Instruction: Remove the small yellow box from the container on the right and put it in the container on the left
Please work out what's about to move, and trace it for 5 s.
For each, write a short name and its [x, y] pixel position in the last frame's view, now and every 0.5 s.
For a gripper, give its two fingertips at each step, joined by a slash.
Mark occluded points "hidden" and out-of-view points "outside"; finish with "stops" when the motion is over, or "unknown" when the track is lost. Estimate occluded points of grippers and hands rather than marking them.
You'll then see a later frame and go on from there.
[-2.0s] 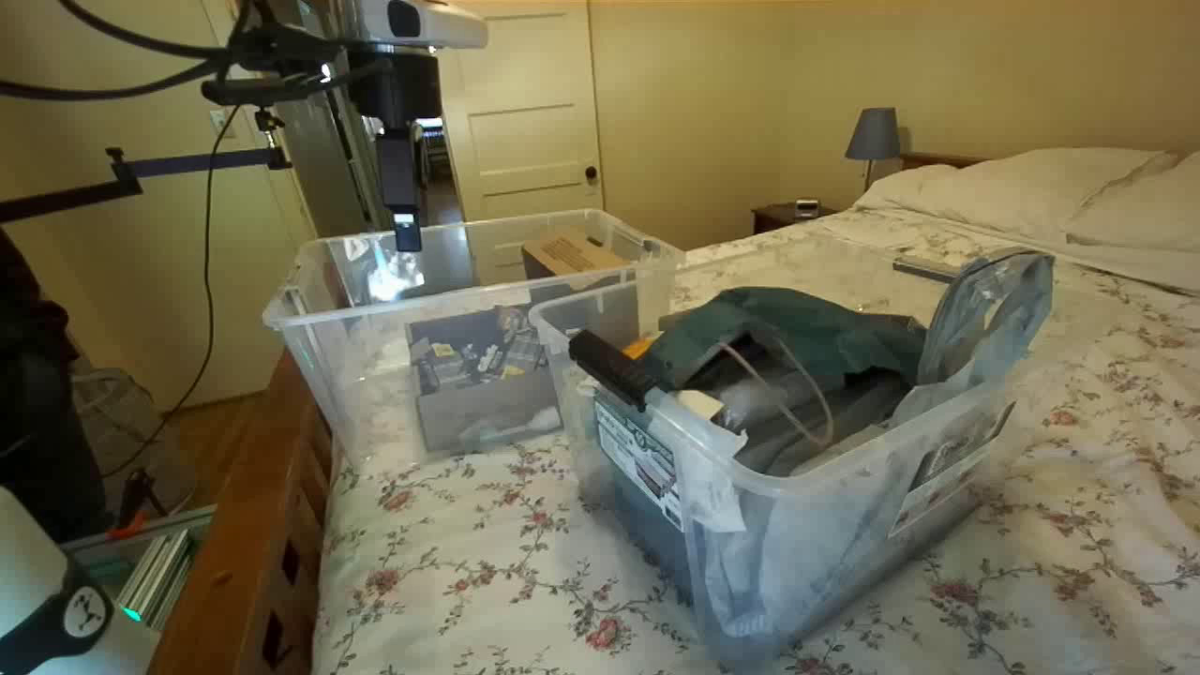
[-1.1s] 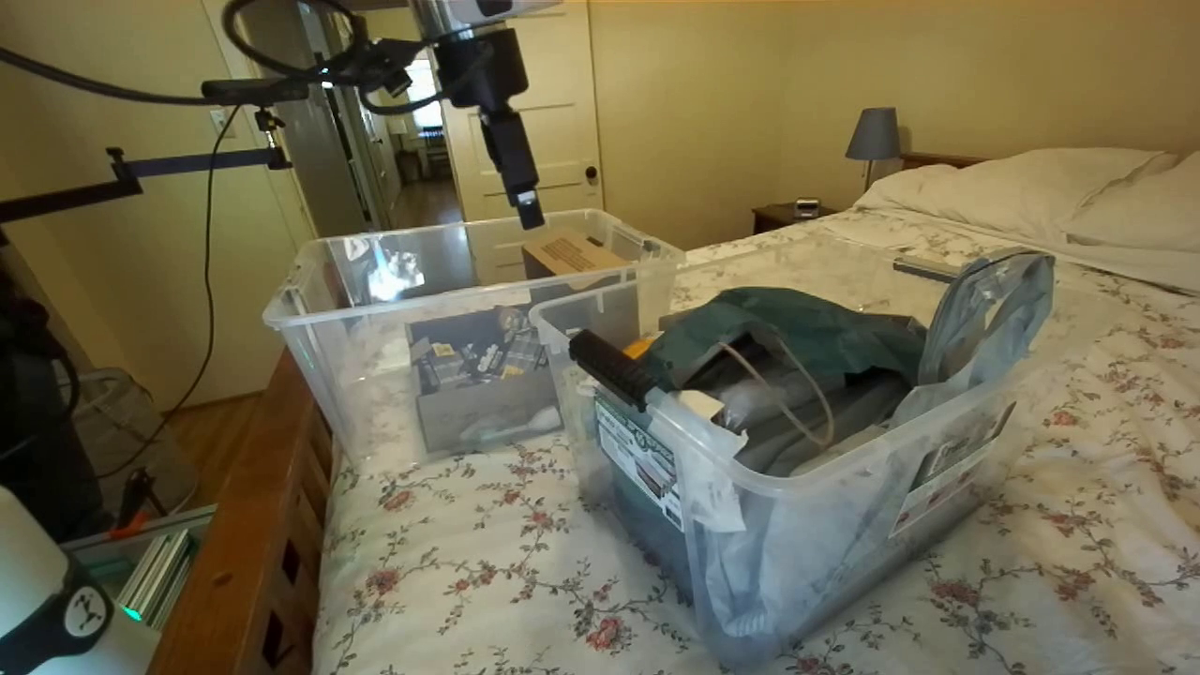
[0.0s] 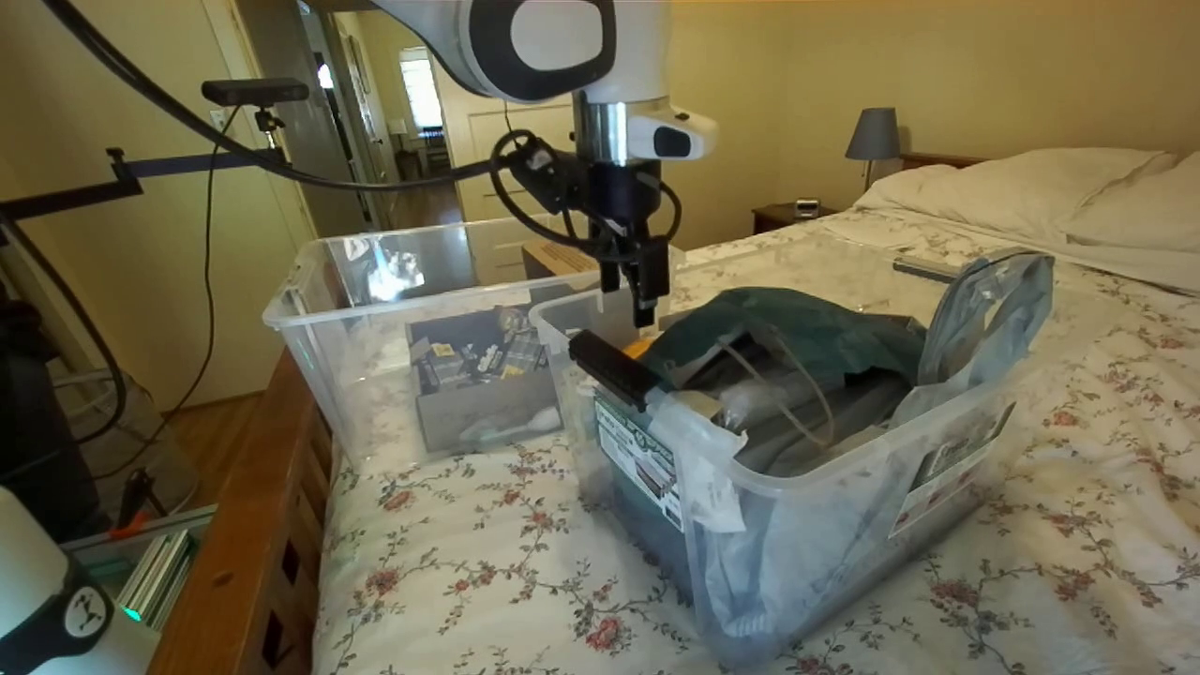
gripper: [643, 324]/[612, 293] [641, 368]/[613, 330] [664, 363]/[638, 329] [655, 395]/[640, 369] [624, 405]/[615, 383] [621, 382]/[617, 371] [630, 298]/[629, 298] [605, 303]/[599, 288] [631, 355]/[612, 312] [666, 350]/[633, 303] [676, 366]/[645, 333]

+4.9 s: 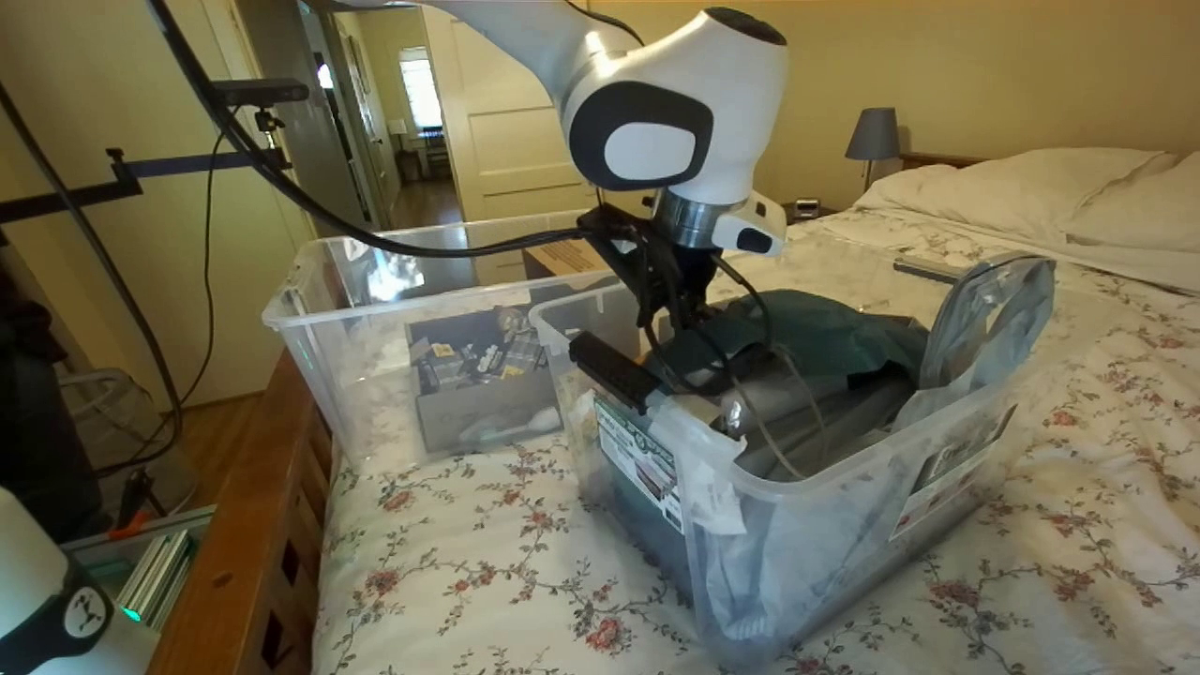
small yellow box: [598, 407] [598, 407] [598, 407] [598, 407] [598, 407] [598, 407] [600, 404] [612, 384] [637, 251] [560, 176] [467, 219]
gripper: [677, 365]/[645, 328] [654, 376]/[626, 349] [598, 395]/[572, 370] [573, 374]/[560, 360] [578, 377]/[564, 355] [596, 405]/[577, 373] [588, 394]/[584, 387] [596, 368]/[595, 367] [617, 250]/[616, 249] [542, 164]/[541, 163] [457, 207]/[457, 207]

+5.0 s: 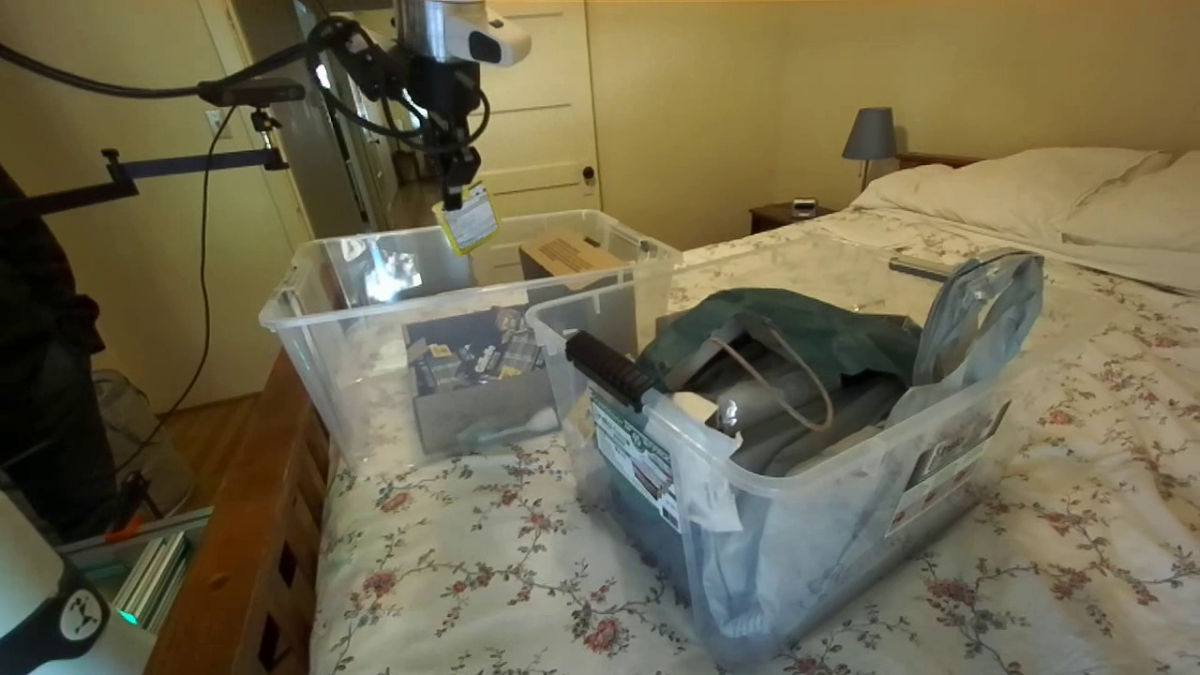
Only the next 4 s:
small yellow box: [467, 219] [474, 218] [448, 275] [454, 309] [454, 324] [451, 335] stops
gripper: [457, 207]/[457, 207] [461, 206]/[461, 206] [438, 262]/[437, 261] [446, 296]/[446, 295] [450, 300]/[450, 300] [447, 324]/[446, 324] [437, 330]/[436, 327] [465, 331]/[451, 311] [485, 298]/[462, 274]

